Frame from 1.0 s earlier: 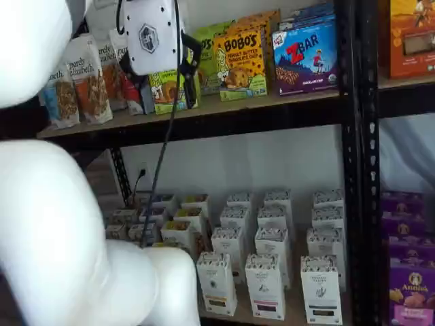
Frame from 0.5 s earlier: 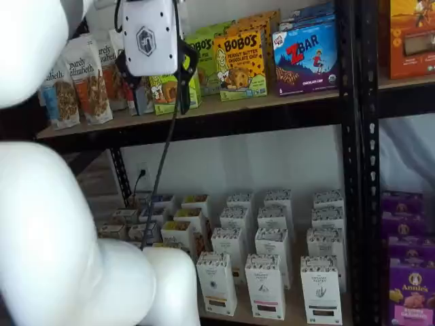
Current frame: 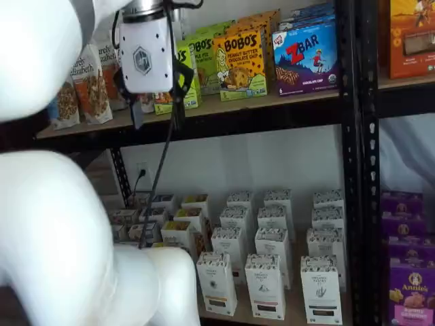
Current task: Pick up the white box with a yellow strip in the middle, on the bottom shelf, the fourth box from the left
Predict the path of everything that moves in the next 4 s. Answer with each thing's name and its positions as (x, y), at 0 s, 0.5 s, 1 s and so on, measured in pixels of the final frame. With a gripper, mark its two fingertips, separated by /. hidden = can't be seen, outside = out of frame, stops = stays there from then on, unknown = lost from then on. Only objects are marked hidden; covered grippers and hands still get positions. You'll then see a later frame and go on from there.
gripper: (139, 119)/(178, 119) (142, 137)/(179, 137) (151, 153)/(185, 150) (156, 168)/(188, 166) (156, 180)/(186, 179) (156, 190)/(185, 189) (162, 203)/(190, 202) (167, 218)/(194, 218) (174, 227)/(200, 226)

